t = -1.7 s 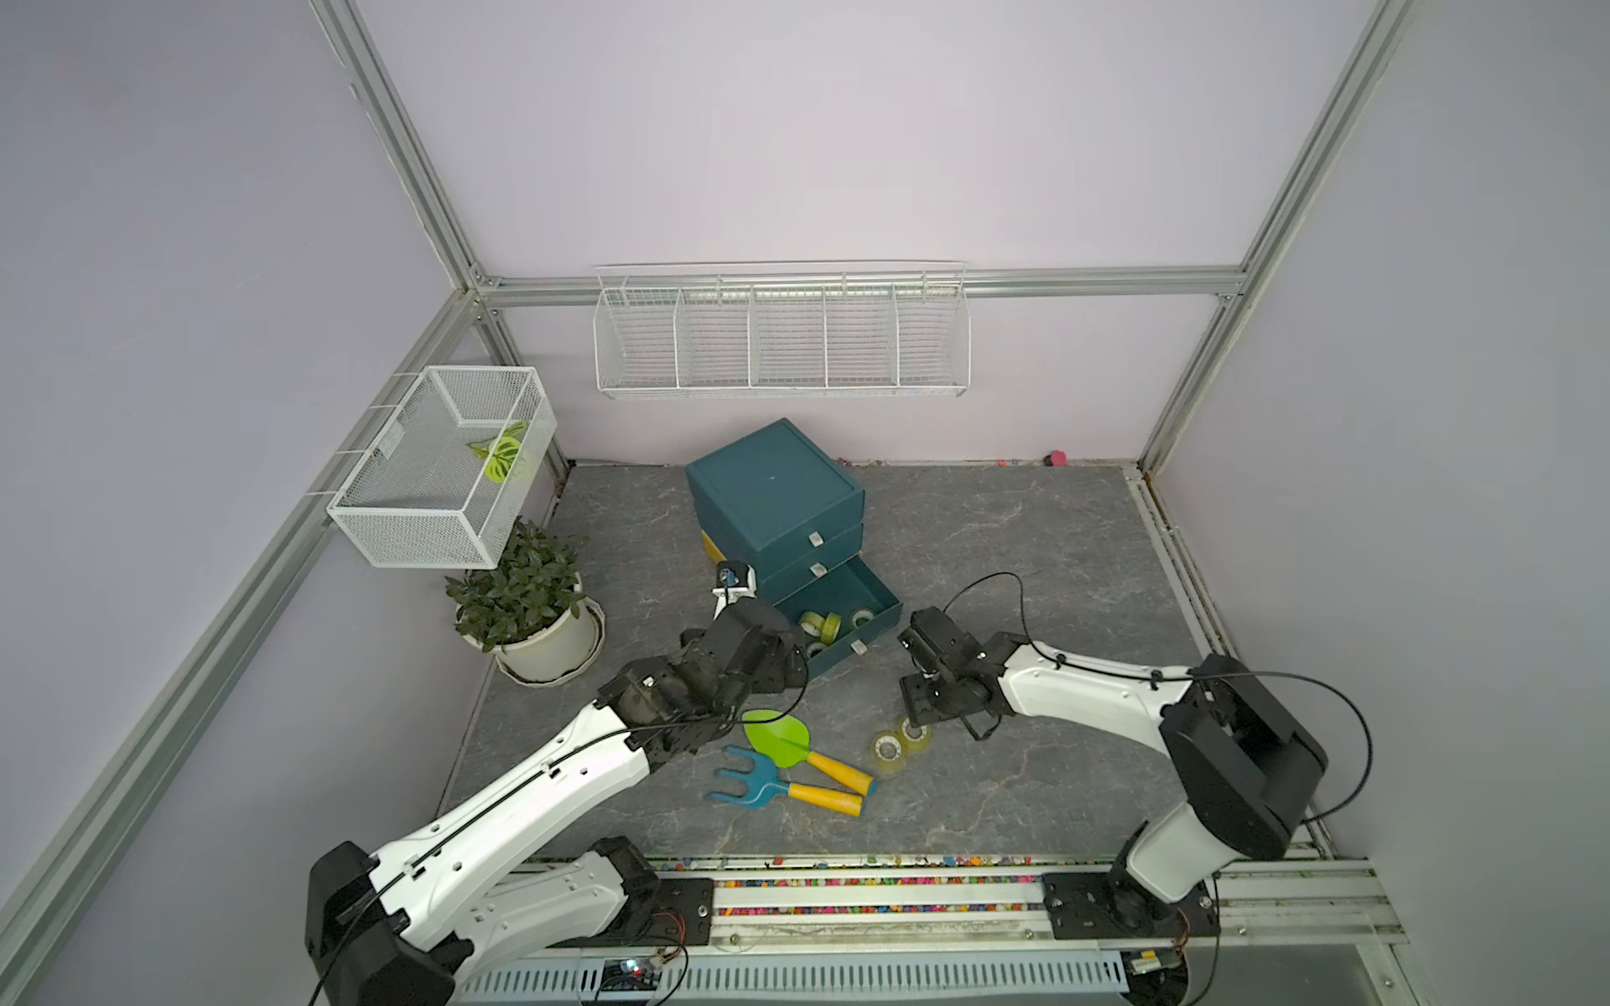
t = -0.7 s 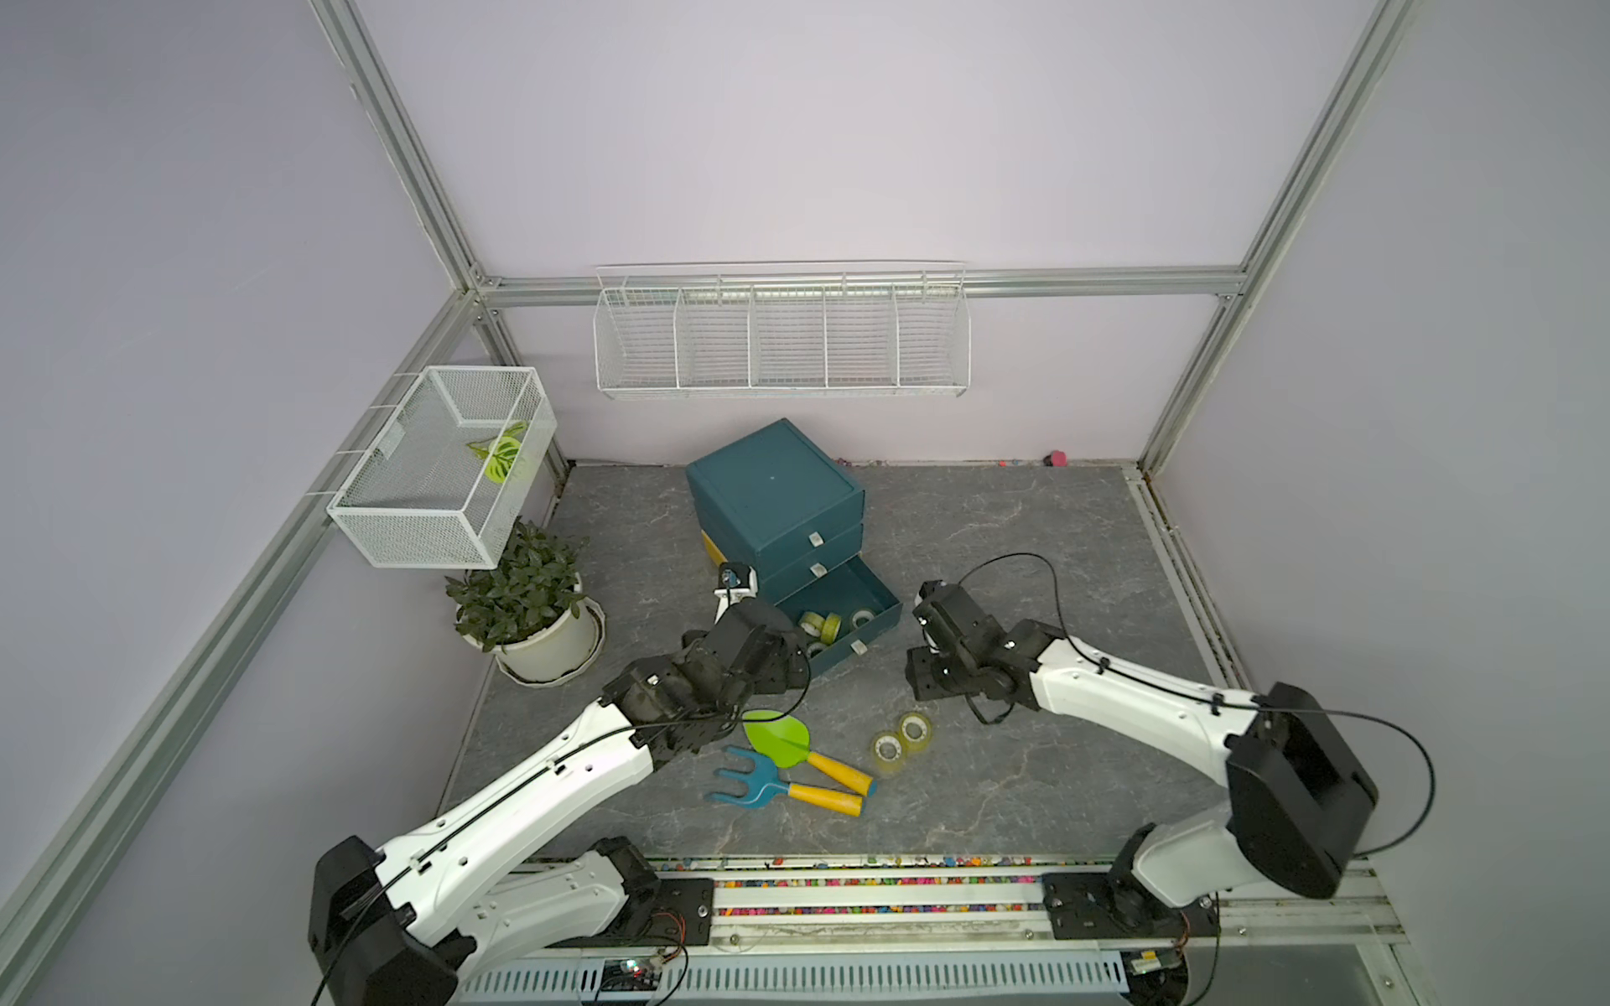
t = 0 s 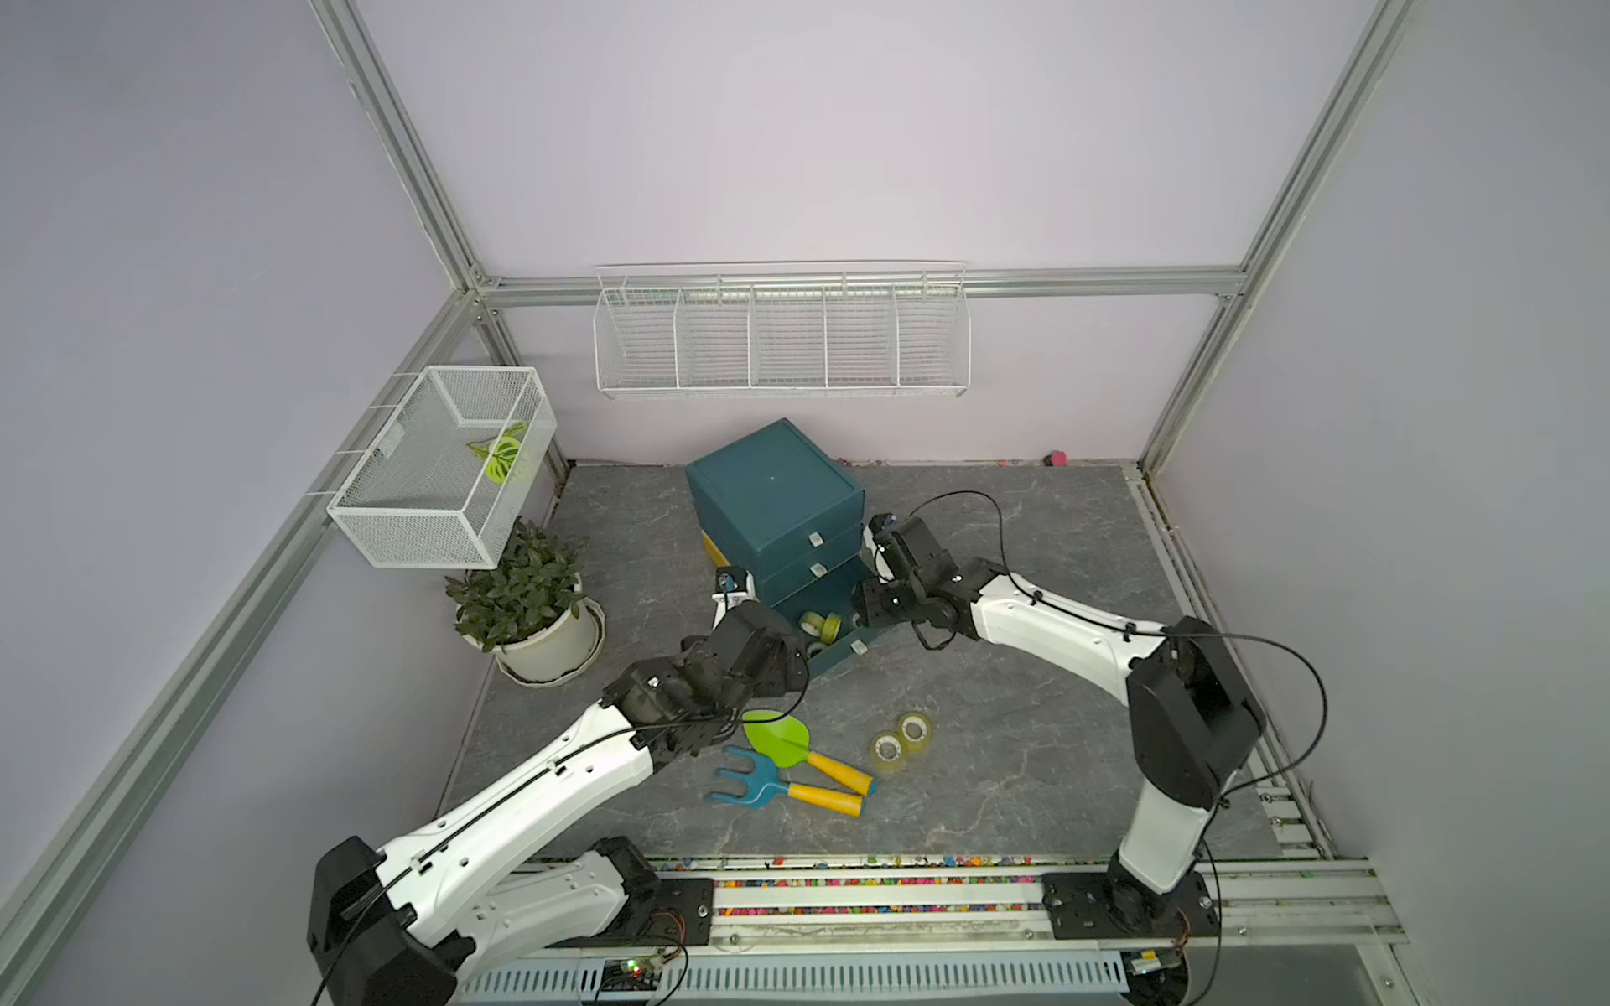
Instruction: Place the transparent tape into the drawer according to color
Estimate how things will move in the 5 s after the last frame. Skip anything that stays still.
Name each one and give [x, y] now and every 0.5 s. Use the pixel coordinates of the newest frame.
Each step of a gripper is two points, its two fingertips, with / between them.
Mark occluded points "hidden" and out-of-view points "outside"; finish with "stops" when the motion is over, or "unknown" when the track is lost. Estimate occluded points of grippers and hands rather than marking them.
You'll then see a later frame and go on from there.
left gripper: [762, 644]/[795, 651] [764, 645]/[797, 653] [767, 650]/[800, 657] [799, 679]/[831, 690] [862, 715]/[891, 733] [899, 724]/[928, 746] [902, 724]/[926, 745] [905, 724]/[926, 743] [887, 686]/[907, 703] [864, 639]/[884, 656] [848, 606]/[868, 621]
right gripper: [858, 614]/[858, 591] [850, 612]/[848, 589] [858, 611]/[855, 583] [894, 640]/[892, 604] [937, 677]/[935, 642] [973, 686]/[974, 651] [991, 685]/[994, 649] stops

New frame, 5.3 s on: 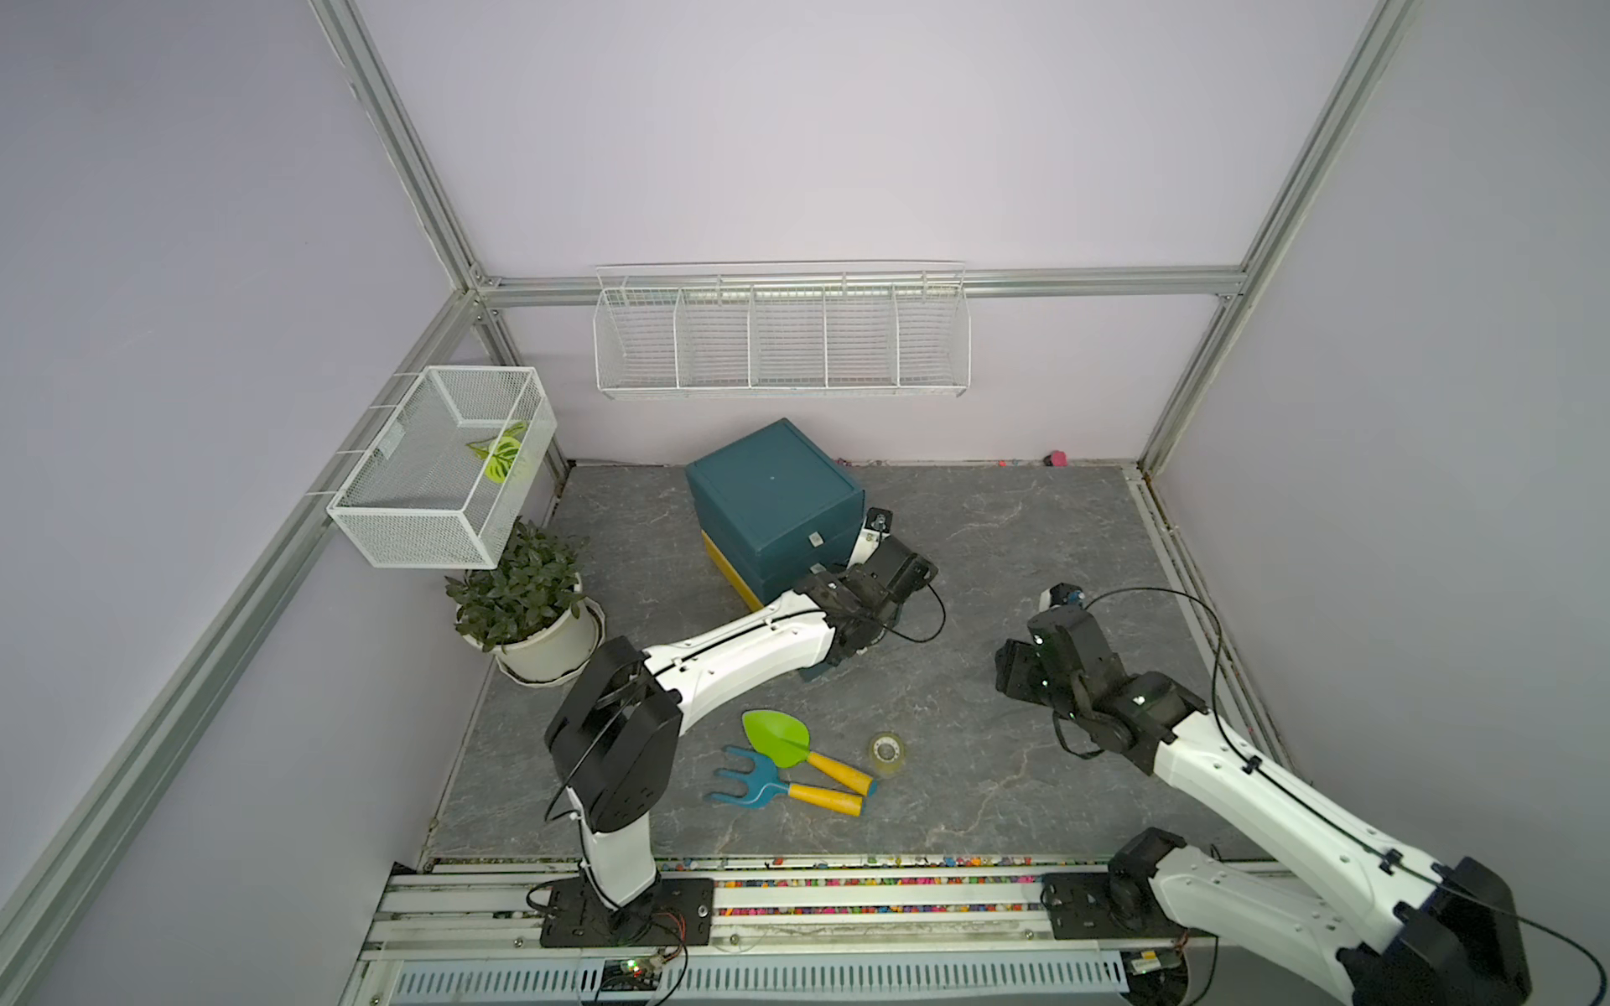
left gripper: [845, 594]/[865, 609] [843, 588]/[863, 603] [845, 584]/[872, 605] [847, 599]/[881, 616] [804, 635]/[842, 644] [747, 664]/[787, 670] [716, 669]/[759, 672] stops
right gripper: [999, 684]/[1004, 649] [999, 684]/[1004, 649] [997, 684]/[1002, 649] [989, 690]/[994, 655] [971, 706]/[973, 671] [934, 744]/[923, 710] [898, 779]/[876, 751] [889, 768]/[871, 747] [912, 748]/[896, 728] [904, 672]/[891, 652] [863, 623]/[856, 603]

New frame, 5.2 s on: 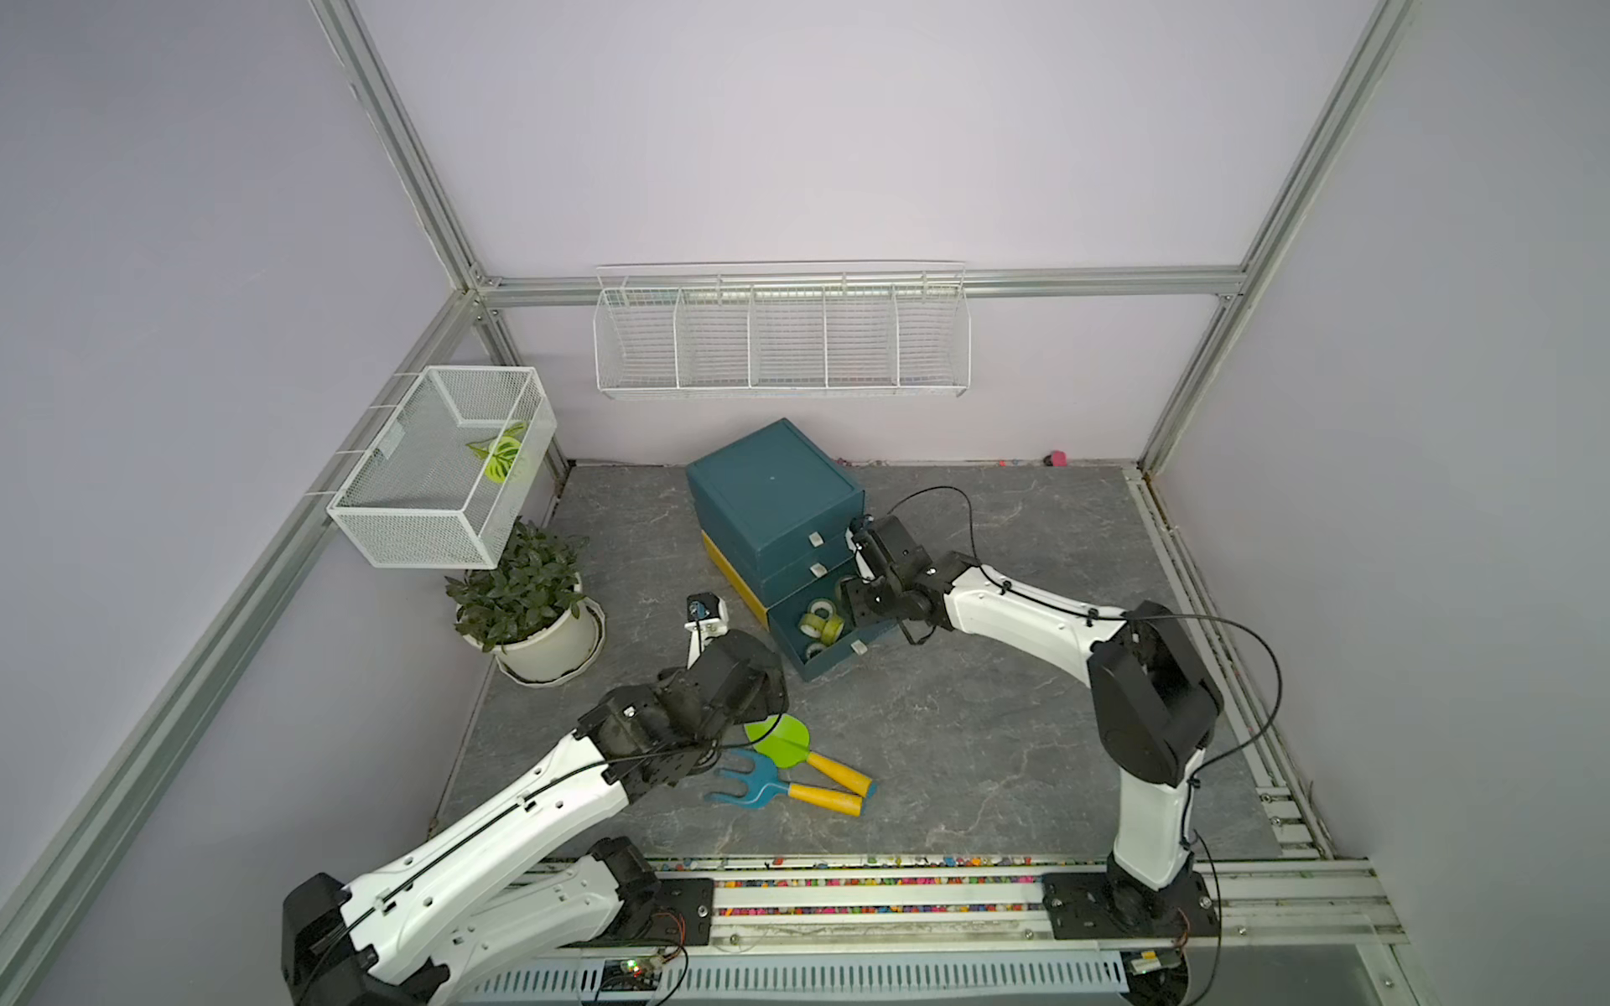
yellowish transparent tape roll: hidden hidden [878, 604] [874, 597] [855, 573] hidden hidden hidden hidden hidden hidden
teal drawer: [833, 614] [833, 614] [833, 614] [830, 610] [815, 594] [805, 584] stops
left gripper: [712, 672]/[755, 666] [714, 651]/[757, 641] [731, 565]/[763, 551] [740, 529]/[766, 516] [742, 528]/[767, 516] [742, 531]/[767, 518] [735, 536]/[761, 521] [685, 595]/[735, 576] [621, 619]/[694, 599] [600, 616]/[681, 598] [592, 613]/[671, 592]
right gripper: [850, 614]/[845, 594] [865, 619]/[855, 586] [894, 658]/[886, 633] [887, 654]/[882, 634] [850, 619]/[848, 604] [840, 609]/[839, 597] [840, 598]/[840, 587] [887, 611]/[885, 592] [919, 625]/[919, 598] [933, 628]/[937, 594] [950, 615]/[958, 578]

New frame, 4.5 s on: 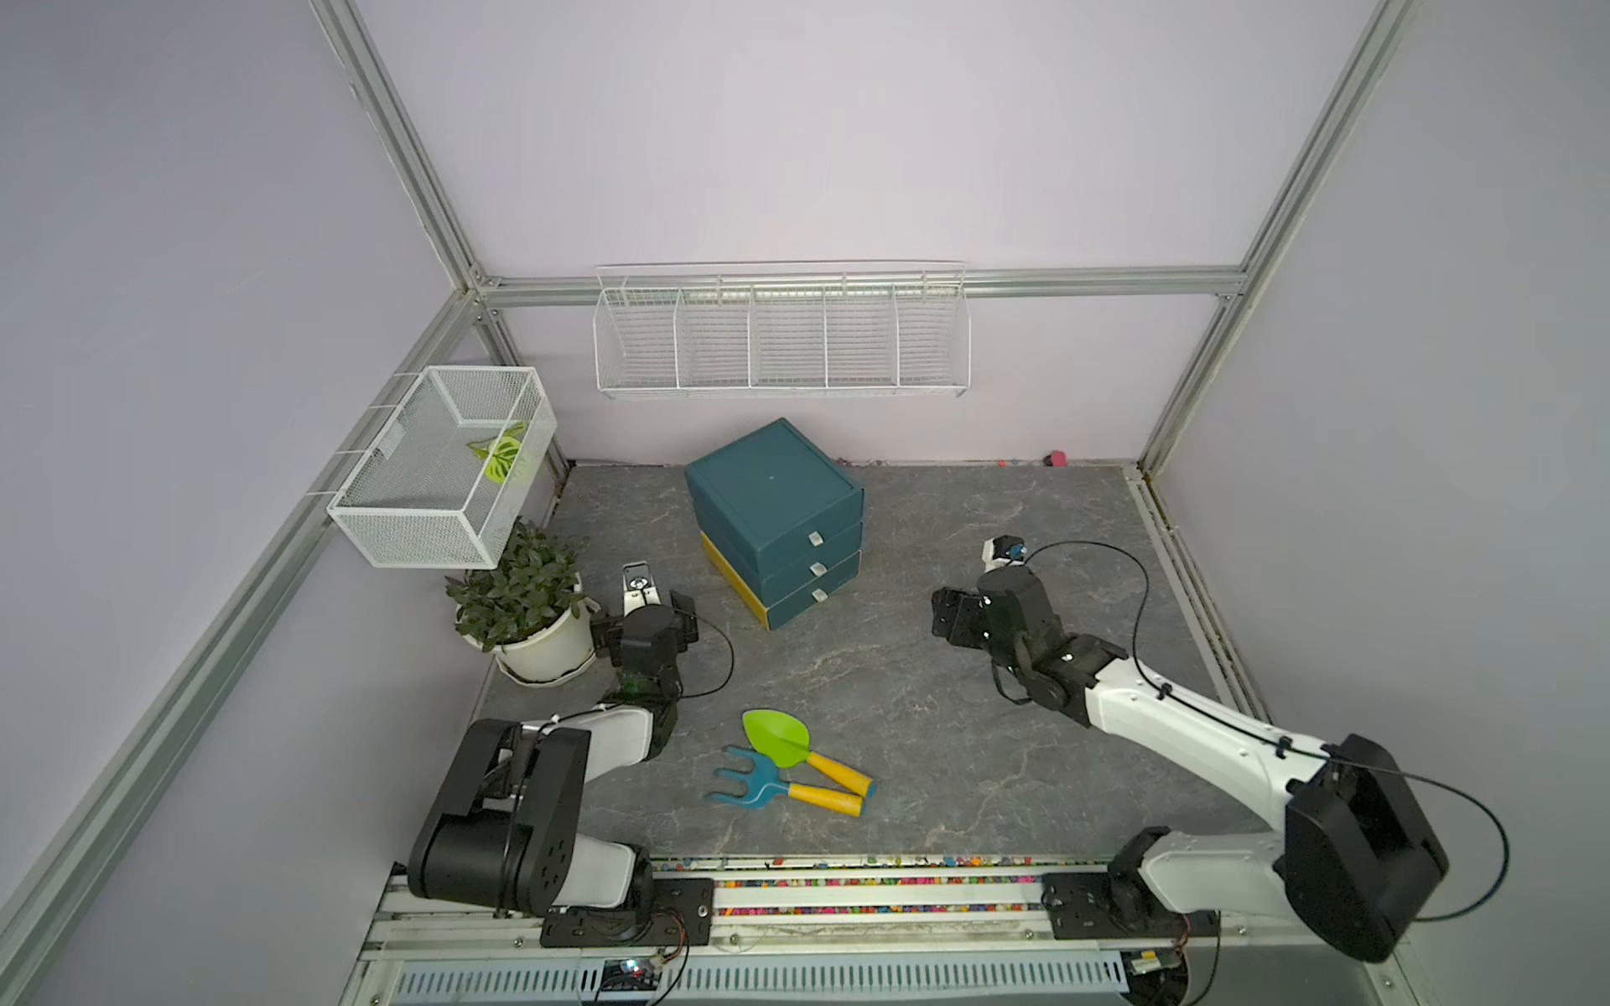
right gripper: [933, 629]/[938, 594] [951, 614]/[960, 577] [1003, 602]/[1068, 590] [1038, 600]/[1137, 609] stops

